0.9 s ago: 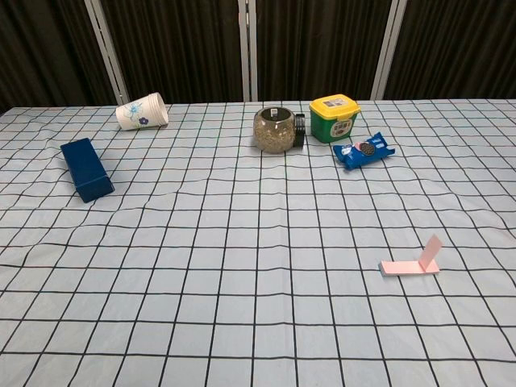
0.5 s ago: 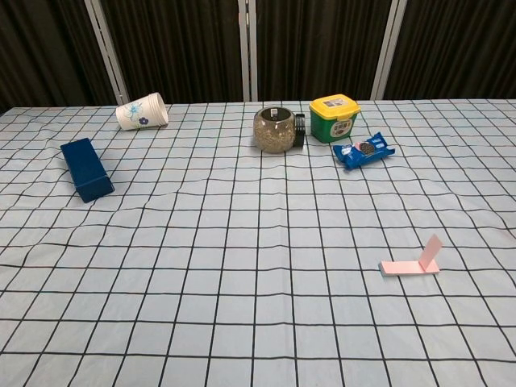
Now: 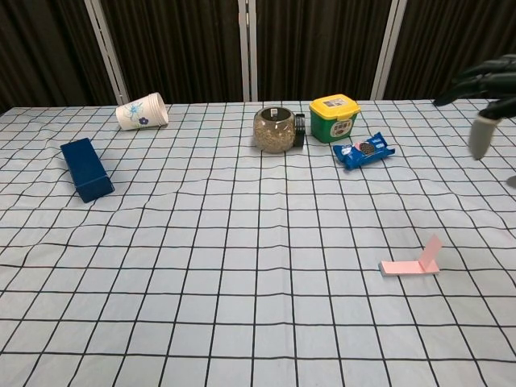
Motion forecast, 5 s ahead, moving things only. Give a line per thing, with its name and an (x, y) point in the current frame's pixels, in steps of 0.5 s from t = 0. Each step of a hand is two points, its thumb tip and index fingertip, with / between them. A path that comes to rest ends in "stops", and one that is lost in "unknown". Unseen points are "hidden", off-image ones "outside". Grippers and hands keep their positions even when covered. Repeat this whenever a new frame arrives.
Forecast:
pink and blue sticky note pad: (409, 268) (409, 268) (409, 268) (409, 268) (409, 268) (409, 268) (408, 266) (384, 235) (331, 192) (278, 158) (266, 165)
pink sticky note sheet: (430, 254) (430, 254) (430, 254) (430, 254) (429, 254) (427, 254) (424, 250) (395, 212) (341, 156) (288, 114) (273, 120)
left robot hand: outside outside outside outside outside outside outside outside (31, 160)/(52, 117) (142, 169)/(157, 129) (199, 192)/(206, 156)
right robot hand: (507, 181)/(477, 158) (436, 223)/(411, 209) (431, 240)/(406, 232) (447, 244)/(422, 238) (441, 247)/(421, 243) (433, 245)/(425, 246) (423, 237)/(420, 239) (398, 192)/(394, 195) (345, 134)/(341, 136) (291, 91)/(287, 94) (275, 96)/(272, 98)

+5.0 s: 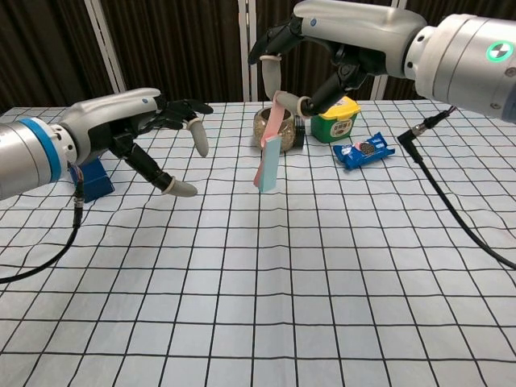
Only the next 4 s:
pink and blue sticky note pad: (267, 164) (260, 170) (249, 167) (244, 164) (243, 162) (228, 166) (200, 172) (168, 198) (148, 216)
pink sticky note sheet: (273, 120) (265, 122) (256, 121) (253, 121) (257, 123) (268, 117) (301, 103) (351, 168) (371, 214)
left robot hand: (197, 192)/(204, 156) (228, 192)/(230, 162) (244, 186)/(239, 158) (254, 182)/(244, 157) (253, 178)/(239, 160) (244, 177)/(227, 163) (220, 181)/(203, 167) (166, 191)/(169, 138) (61, 168)/(77, 75)
right robot hand: (276, 96)/(272, 98) (266, 98)/(261, 100) (259, 96)/(254, 99) (257, 95)/(253, 99) (262, 96)/(258, 99) (270, 91)/(266, 94) (301, 77)/(297, 81) (383, 127)/(349, 72) outside

